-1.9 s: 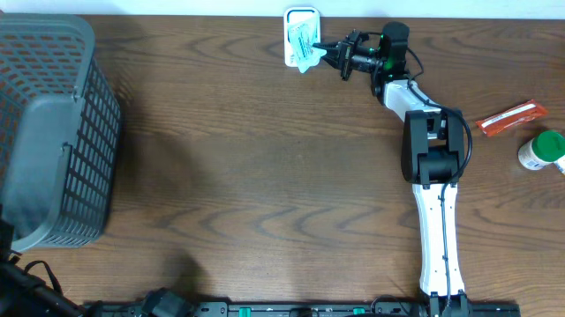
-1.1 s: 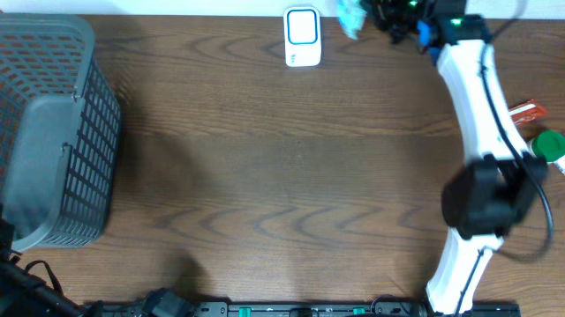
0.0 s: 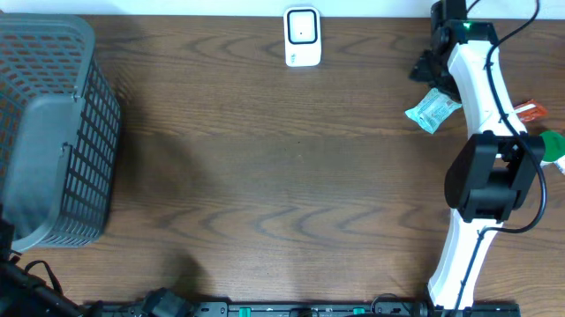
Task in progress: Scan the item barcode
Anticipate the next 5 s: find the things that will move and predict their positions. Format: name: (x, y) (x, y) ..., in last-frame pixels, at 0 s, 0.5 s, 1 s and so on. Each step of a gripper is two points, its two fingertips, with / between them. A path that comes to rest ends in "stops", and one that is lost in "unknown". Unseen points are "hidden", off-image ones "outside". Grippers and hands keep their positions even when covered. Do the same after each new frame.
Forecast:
light teal packet: (433, 109) (433, 109) (453, 126) (485, 138) (498, 143) stops
red snack bar: (511, 117) (511, 117) (511, 117) hidden hidden (546, 139) stops
white bottle with green lid: (541, 150) (541, 150) (541, 150) (551, 158) (554, 161) (554, 161) hidden (554, 161) stops
robot's right gripper: (423, 78)/(461, 96) (407, 100)/(435, 123) (448, 127)/(448, 127) (473, 128)/(505, 151) (450, 55)/(496, 64) (459, 53)/(512, 58) (473, 65)/(536, 63) (514, 203)/outside outside outside/(563, 307) (427, 205)/(494, 189)

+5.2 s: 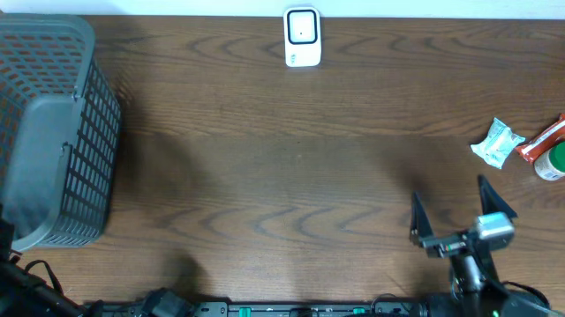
robot's left gripper: outside outside outside outside outside outside outside/(48, 126) (78, 179)/(125, 159) (114, 190)/(155, 177) (128, 189)/(166, 176) (132, 190)/(168, 177)
robot's right gripper: (414, 190)/(474, 175) (407, 175)/(462, 164) (400, 182)/(449, 175) stops

